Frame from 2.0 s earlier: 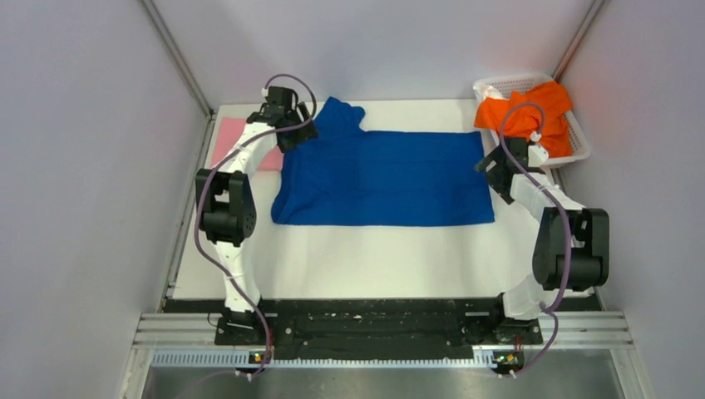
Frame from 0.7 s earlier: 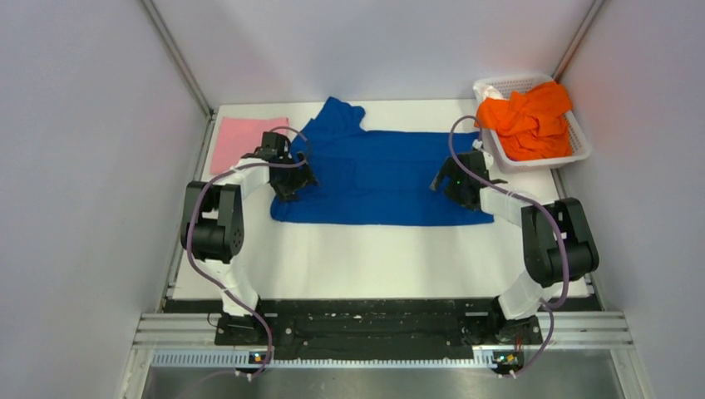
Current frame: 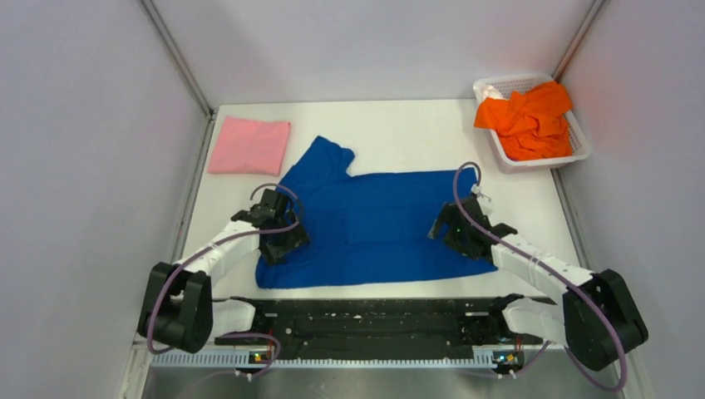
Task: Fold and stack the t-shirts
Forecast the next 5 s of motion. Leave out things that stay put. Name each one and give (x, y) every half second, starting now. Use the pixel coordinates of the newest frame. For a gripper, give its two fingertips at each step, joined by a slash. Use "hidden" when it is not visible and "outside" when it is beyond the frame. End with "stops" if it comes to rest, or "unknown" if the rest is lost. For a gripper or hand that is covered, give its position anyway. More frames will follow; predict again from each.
robot's left gripper: (285, 259)/(308, 244) (277, 269)/(300, 253) (282, 209)/(308, 193) (303, 133)/(330, 125) (307, 146)/(329, 141) (313, 147)/(318, 146) (317, 150)/(317, 150) (320, 147)/(320, 147) (317, 160)/(317, 160) (318, 164)/(318, 164) (316, 176)/(316, 176)
robot's right gripper: (431, 234)/(459, 248) (436, 240)/(464, 255) (441, 198)/(469, 214) (450, 175)/(477, 192) (447, 183)/(474, 198) (444, 185)/(472, 199) (458, 166)/(484, 180) (461, 166)/(482, 174) (467, 173)/(478, 177) (472, 176)/(473, 176) (475, 176)/(476, 177)

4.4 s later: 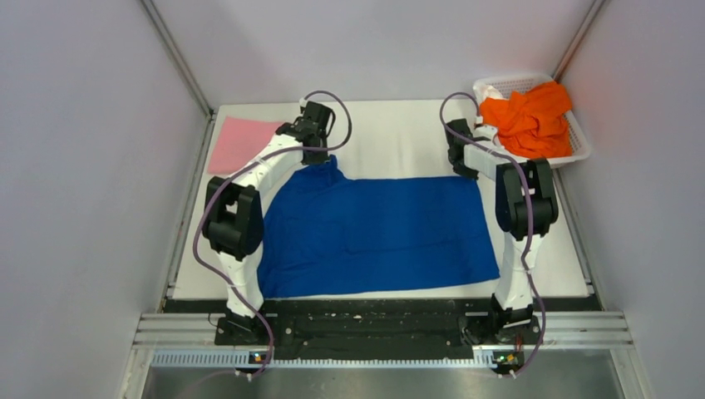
blue printed t-shirt: (370, 234) (374, 237) (377, 241) (379, 245) (379, 249) (378, 251) (378, 251) (378, 251) (378, 251) (377, 251) (378, 241)
robot's left gripper: (318, 162)/(318, 162) (318, 170)/(318, 170) (304, 194)/(304, 194) (296, 225)/(296, 225) (294, 244)/(294, 244) (292, 281)/(305, 278) (299, 261)/(329, 253) (326, 252)/(355, 248) (347, 275)/(376, 280) (321, 245)/(351, 241) (316, 227)/(339, 212)
robot's right gripper: (472, 176)/(473, 176) (475, 175)/(475, 175) (475, 186)/(476, 186) (481, 193)/(482, 193) (482, 197)/(483, 197) (483, 207)/(489, 210) (478, 199)/(507, 218) (464, 193)/(492, 211) (463, 192)/(492, 210) (437, 197)/(465, 209) (406, 213)/(433, 220)

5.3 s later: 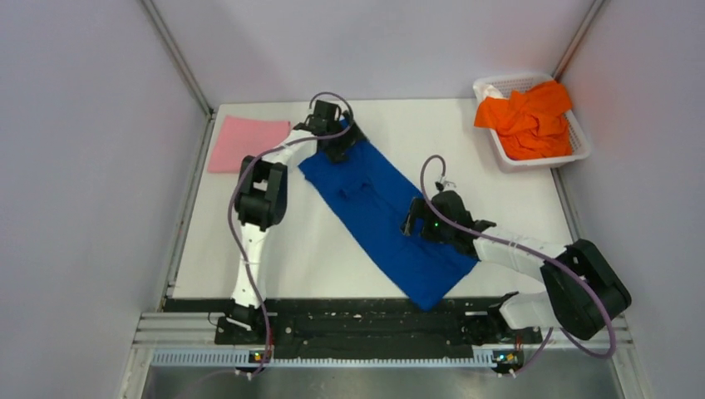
blue printed t-shirt: (388, 214) (376, 206) (370, 200) (370, 199) (368, 199) (368, 198) (368, 198) (368, 197) (365, 183) (363, 172) (362, 165)
robot's left gripper: (349, 159)/(368, 142) (384, 127)/(391, 108) (355, 118)/(367, 100) (346, 106)/(373, 95) (326, 256)/(352, 253) (335, 285)/(346, 283) (343, 288)/(343, 288) (347, 284)/(347, 284) (351, 244)/(351, 244) (335, 201)/(335, 201) (327, 179)/(327, 179)
robot's right gripper: (400, 228)/(427, 234) (370, 252)/(393, 248) (380, 244)/(404, 240) (399, 247)/(425, 250) (414, 264)/(438, 267) (419, 268)/(434, 270) (419, 271)/(429, 272) (418, 272)/(419, 272) (405, 231)/(405, 231) (397, 189)/(397, 189) (392, 167)/(392, 168)

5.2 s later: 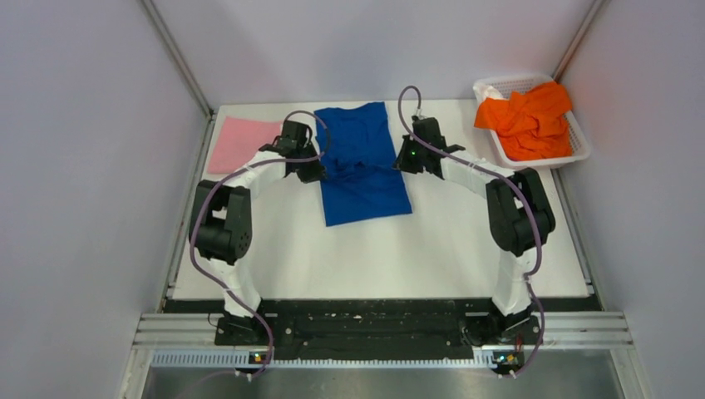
blue printed t-shirt: (361, 164) (361, 162) (361, 162) (361, 162) (361, 162) (361, 162) (360, 162) (361, 183) (362, 204) (363, 197) (363, 189)
robot's left gripper: (326, 177)/(326, 177) (326, 174)/(330, 172) (318, 186)/(339, 171) (319, 229)/(340, 217) (325, 223)/(335, 216) (332, 218)/(332, 218) (332, 218)/(332, 218) (323, 239)/(323, 239) (316, 234)/(316, 234) (319, 191)/(319, 191) (317, 162)/(317, 162)
robot's right gripper: (393, 166)/(394, 167) (393, 163)/(395, 164) (388, 164)/(413, 172) (400, 192)/(425, 200) (401, 193)/(425, 201) (403, 196)/(422, 202) (404, 207)/(405, 208) (400, 229)/(400, 229) (403, 229)/(403, 229) (414, 191)/(414, 191) (408, 161)/(408, 161)

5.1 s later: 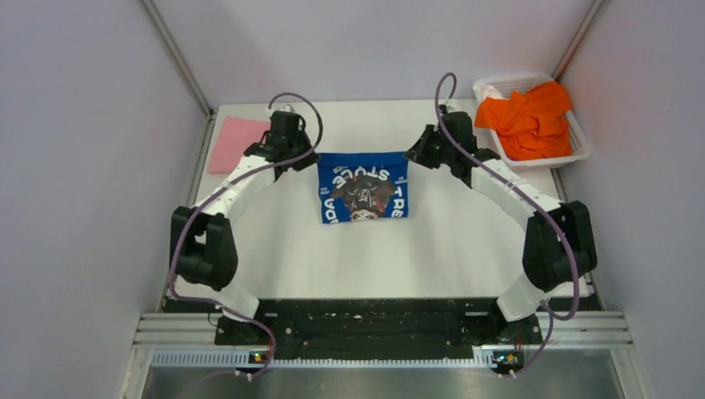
blue printed t-shirt: (363, 187) (363, 185) (363, 183) (363, 182) (363, 182) (349, 176) (335, 170) (306, 150) (277, 127) (271, 122) (263, 130)
robot's left gripper: (317, 159)/(317, 159) (323, 155)/(323, 155) (314, 159)/(332, 147) (312, 181)/(333, 169) (323, 183)/(337, 176) (341, 179)/(341, 179) (314, 171)/(314, 171) (276, 128)/(276, 128) (265, 109)/(265, 109) (262, 101)/(262, 101) (248, 109)/(248, 109)
robot's right gripper: (405, 155)/(406, 155) (403, 153)/(403, 153) (393, 147)/(414, 156) (409, 152)/(434, 163) (393, 152)/(412, 159) (400, 167)/(420, 175) (417, 160)/(440, 167) (423, 159)/(448, 168) (425, 160)/(450, 168) stops

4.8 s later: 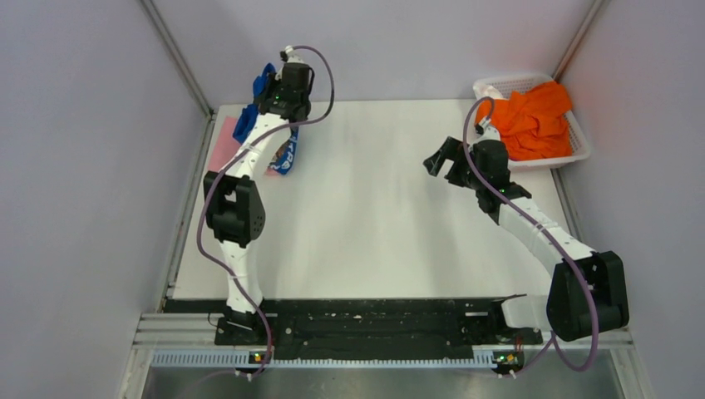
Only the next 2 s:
blue printed t-shirt: (268, 122) (257, 142) (251, 144) stops
robot's left gripper: (256, 103)/(256, 103) (236, 120)/(236, 120) (205, 129)/(231, 128) (213, 130)/(241, 120) (299, 185)/(328, 179)
robot's right gripper: (426, 161)/(452, 170) (430, 165)/(456, 175) (429, 171)/(456, 180) (435, 173)/(462, 184) (448, 196)/(473, 211)

